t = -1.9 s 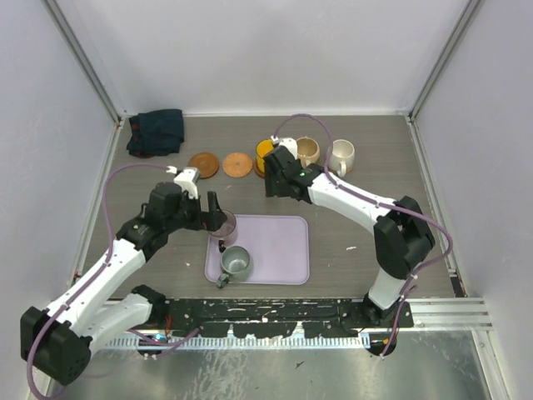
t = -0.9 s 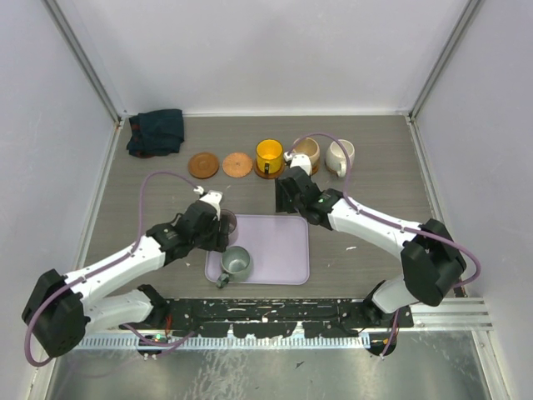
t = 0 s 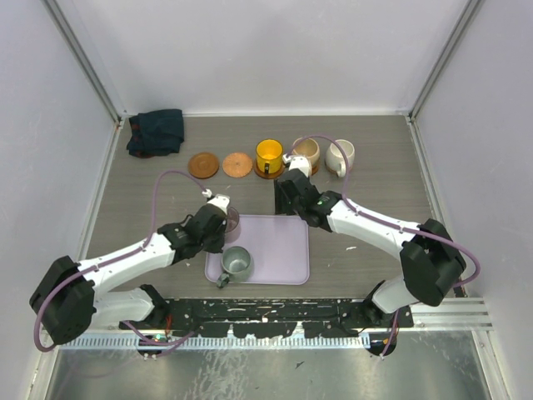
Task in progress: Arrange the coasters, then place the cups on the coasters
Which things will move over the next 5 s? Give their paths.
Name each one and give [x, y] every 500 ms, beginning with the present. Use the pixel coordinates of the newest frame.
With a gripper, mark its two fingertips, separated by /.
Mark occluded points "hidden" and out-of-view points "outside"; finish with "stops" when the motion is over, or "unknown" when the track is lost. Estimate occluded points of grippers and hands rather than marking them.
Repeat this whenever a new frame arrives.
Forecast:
translucent purple mug: [227, 224] [226, 203] [231, 162] [233, 157] [235, 153] [232, 153] [233, 155] stops
robot's left gripper: [219, 241]/[222, 242] [217, 220]/[221, 221] [225, 183]/[228, 184] [229, 175]/[233, 175] [232, 172]/[235, 172] [230, 168]/[233, 168] [233, 171]/[236, 170] [230, 171]/[239, 170] [224, 170]/[246, 169] [212, 169]/[239, 168] [206, 206]/[236, 216]
robot's right gripper: [277, 203]/[292, 202] [276, 205]/[291, 203] [284, 205]/[299, 203] [287, 203]/[303, 201] [286, 206]/[301, 204] [285, 209]/[300, 207] [284, 211]/[299, 208] [284, 211]/[298, 209] [283, 212]/[298, 209] [284, 209]/[299, 207] [293, 197]/[308, 196]

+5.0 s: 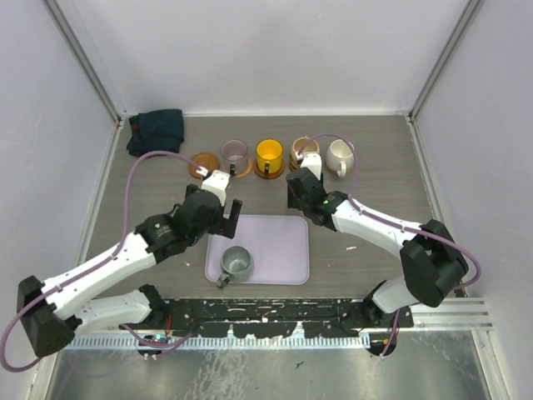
grey-green mug: [236, 265] [236, 265] [236, 265] [236, 265] [236, 265] [238, 264] [235, 240] [209, 209] [194, 187] [197, 165] [204, 155]
robot's left gripper: [206, 208]/[236, 218] [211, 248]/[239, 261] [206, 268]/[233, 281] [212, 271]/[232, 281] [221, 277]/[233, 283] [227, 279]/[230, 281] [224, 251]/[228, 254] [192, 221]/[197, 222] [187, 206]/[191, 207] [193, 177]/[196, 177] [201, 169]/[205, 169]
robot's right gripper: [293, 196]/[308, 195] [292, 196]/[307, 195] [292, 196]/[307, 196] [290, 199]/[305, 198] [290, 201]/[305, 200] [290, 204]/[305, 203] [285, 208]/[299, 207] [271, 208]/[283, 206] [257, 205]/[269, 202] [254, 208]/[265, 205] [249, 213]/[260, 210]

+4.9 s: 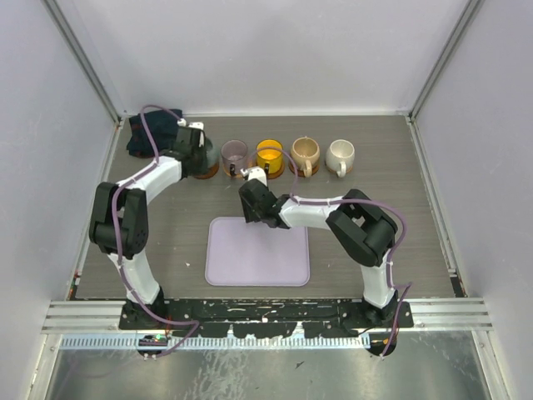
robot's left gripper: [200, 169]/[204, 169] [201, 167]/[205, 167] [199, 169]/[203, 169] [197, 171]/[201, 171] [196, 171]/[204, 170] [195, 172]/[206, 171] [185, 170]/[212, 168] [176, 159]/[204, 156] [171, 167]/[200, 165] [163, 173]/[193, 169] [146, 196]/[177, 187]
robot's right gripper: [249, 213]/[260, 209] [249, 212]/[261, 210] [249, 212]/[261, 210] [250, 213]/[261, 210] [250, 213]/[261, 210] [250, 213]/[261, 210] [250, 213]/[261, 210] [254, 216]/[265, 213] [256, 201]/[269, 198] [319, 174]/[342, 178] [367, 176]/[396, 193]

